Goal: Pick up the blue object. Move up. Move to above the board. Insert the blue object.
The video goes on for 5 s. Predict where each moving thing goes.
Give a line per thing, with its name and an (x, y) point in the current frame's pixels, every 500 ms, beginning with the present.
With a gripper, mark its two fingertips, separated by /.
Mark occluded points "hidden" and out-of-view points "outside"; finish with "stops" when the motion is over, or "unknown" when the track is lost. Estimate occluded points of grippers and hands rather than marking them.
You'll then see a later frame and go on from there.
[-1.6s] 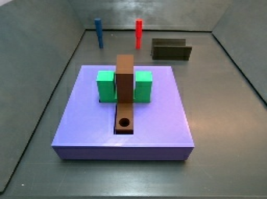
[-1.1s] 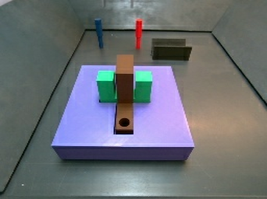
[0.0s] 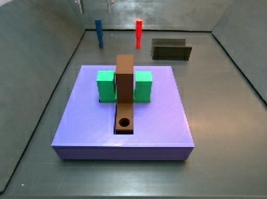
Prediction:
blue peg: (99, 32) (99, 32) (99, 32) (99, 32) (99, 32) (96, 32) (97, 33) (98, 33) (99, 27) (98, 17) hidden
gripper: (108, 12)/(83, 12) (108, 20)/(83, 20) (109, 24)/(85, 23) (108, 30)/(84, 29) (107, 32)/(83, 30) (101, 31)/(90, 30) (102, 31)/(91, 31) (104, 30)/(93, 30) (106, 27)/(95, 27) outside outside

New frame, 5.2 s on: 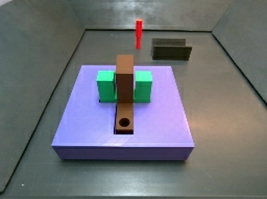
blue peg: hidden hidden hidden hidden (107, 6) (105, 29) (109, 66) (106, 88) (115, 88) (125, 86) (130, 88)
gripper: outside outside outside outside outside (122, 15)/(87, 12) (126, 68)/(95, 68) (119, 88)/(91, 88) (128, 88)/(101, 90) (137, 85)/(111, 86) (142, 87)/(116, 89)

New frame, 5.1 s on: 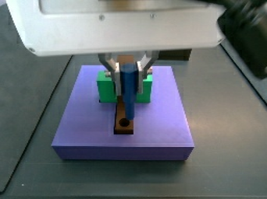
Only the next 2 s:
blue peg: (129, 89) (127, 94) (122, 97) (126, 104) (126, 112)
gripper: (141, 89)/(115, 91) (139, 93)/(114, 95) (134, 96)/(109, 97) (138, 103)/(114, 104) (135, 115)/(113, 116)

